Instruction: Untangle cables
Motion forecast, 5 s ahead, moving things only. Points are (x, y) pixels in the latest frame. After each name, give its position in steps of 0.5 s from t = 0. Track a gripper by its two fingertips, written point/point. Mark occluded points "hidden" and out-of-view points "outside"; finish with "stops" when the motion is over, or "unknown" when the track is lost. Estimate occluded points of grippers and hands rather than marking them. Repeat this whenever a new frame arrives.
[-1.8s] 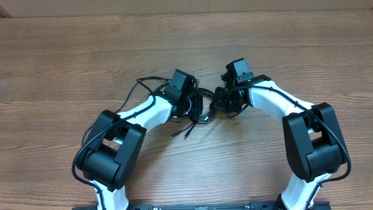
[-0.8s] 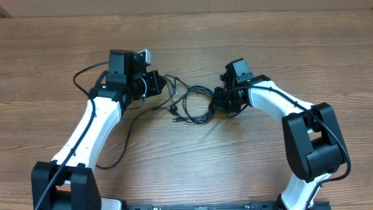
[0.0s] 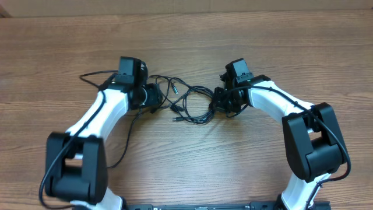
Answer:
robot's left gripper: (146, 100)/(162, 97) (151, 100)/(172, 99) (161, 94)/(181, 95) (166, 106)/(178, 107) (170, 97)/(170, 97) (151, 89)/(158, 90) (157, 99)/(174, 101) (169, 107)/(170, 107) (157, 101)/(168, 99) (172, 108)/(180, 106) (165, 105)/(173, 101)

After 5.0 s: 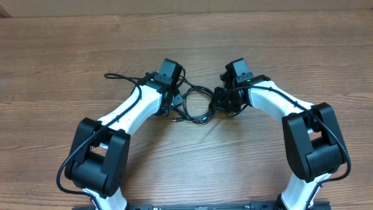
long black cable: (149, 114) (149, 114) (149, 114) (147, 115) (144, 117) (142, 118) (142, 116) (142, 110) (140, 114) (138, 117) (138, 117)
coiled black cable: (190, 101) (190, 101) (188, 101) (181, 102) (175, 105) (175, 107) (175, 107) (172, 107) stops
robot's left gripper: (165, 105)/(173, 101) (167, 105)/(171, 103) (160, 100)/(160, 100) (137, 92)/(140, 91) (126, 97)/(134, 94) (151, 100)/(160, 99) (176, 106)/(190, 110) (196, 115)/(208, 119) (189, 114)/(193, 115) (176, 102)/(178, 103) (159, 97)/(169, 98)
robot's right gripper: (211, 107)/(211, 107) (211, 107)/(211, 107) (211, 107)/(211, 107) (209, 108)/(209, 108) (185, 119)/(196, 121) (190, 112)/(205, 117) (215, 101)/(232, 111) (230, 96)/(249, 109) (228, 98)/(248, 111) (218, 98)/(233, 111) (194, 107)/(210, 115)

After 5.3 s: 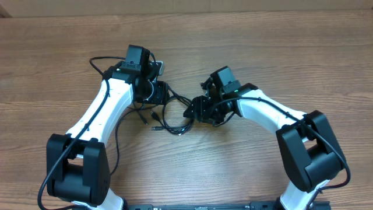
long black cable: (138, 117) (138, 117) (138, 117) (147, 121) (150, 120) stops
coiled black cable: (170, 109) (170, 109) (170, 109) (181, 113) (183, 111) stops
robot's left gripper: (155, 96)/(168, 97) (157, 95)/(168, 95) (159, 88)/(170, 88) (164, 92)/(171, 92) (163, 94)/(163, 94) (156, 88)/(157, 88) (167, 91)/(168, 91) stops
robot's right gripper: (185, 116)/(197, 119) (188, 115)/(195, 118) (192, 121)/(193, 121) (210, 126)/(210, 126) (216, 110)/(221, 110) (202, 111)/(215, 113) (199, 129)/(203, 132) (182, 133)/(192, 141) (189, 129)/(196, 137) stops

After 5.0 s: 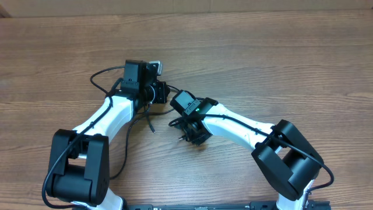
long black cable: (152, 120) (152, 120) (152, 120) (149, 119) (146, 115) stops
coiled black cable: (184, 110) (184, 110) (184, 110) (182, 111) (178, 108) (179, 105) (179, 103) (179, 101) (181, 102) (179, 103) (178, 104)
robot's left gripper: (166, 90)/(169, 90) (166, 90)/(169, 90) (166, 90)/(169, 90) (166, 90)/(169, 90) (166, 90)/(169, 90) (166, 91)/(169, 91) (166, 91)/(169, 91) (166, 91)/(169, 91) (158, 91)/(163, 91) (142, 93)/(151, 90) (142, 93)/(151, 90)
robot's right gripper: (188, 131)/(193, 137) (189, 132)/(194, 139) (187, 128)/(193, 138) (193, 135)/(193, 135) (187, 123)/(187, 123) (196, 117)/(196, 117) (203, 103)/(203, 103) (208, 106)/(214, 106) (188, 90)/(198, 90) (167, 99)/(178, 99) (165, 100)/(171, 101)

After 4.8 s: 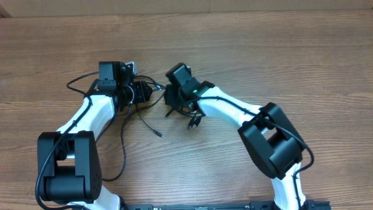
coiled black cable: (178, 103) (177, 106) (180, 104) (183, 102) (184, 100) (184, 98) (181, 98) (178, 99) (177, 102) (174, 105) (172, 108)
robot's left gripper: (142, 93)/(151, 90) (142, 93)/(151, 90) (147, 93)/(161, 90) (156, 95)/(175, 89) (168, 97)/(183, 92) (168, 101)/(175, 96) (170, 99)/(174, 88) (174, 92)/(177, 80) (185, 95)/(190, 83) (185, 92)/(185, 92) (173, 98)/(173, 98)
robot's right gripper: (166, 96)/(176, 97) (171, 107)/(171, 107) (181, 113)/(181, 113) (187, 98)/(187, 98) (187, 93)/(187, 93) (190, 93)/(190, 93) (183, 97)/(183, 97) (179, 102)/(179, 102) (179, 102)/(179, 102) (179, 101)/(179, 101) (193, 85)/(193, 85)

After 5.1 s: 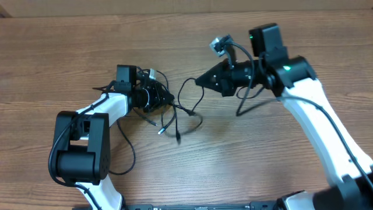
long black cable: (143, 114) (146, 122) (147, 121) (147, 121) (147, 122) (147, 122) (147, 122) (147, 121) (150, 119) (153, 118) (154, 118)
coiled black cable: (171, 109) (165, 116) stops
robot's right gripper: (198, 81)/(198, 81) (219, 80)/(219, 80) (207, 97)/(216, 96) (191, 110)/(199, 107) (186, 111)/(193, 108) (180, 111)/(187, 107) (177, 111)/(183, 107) (191, 102)/(193, 102) (214, 103)/(214, 103) (226, 108)/(226, 108) (219, 113)/(219, 113)

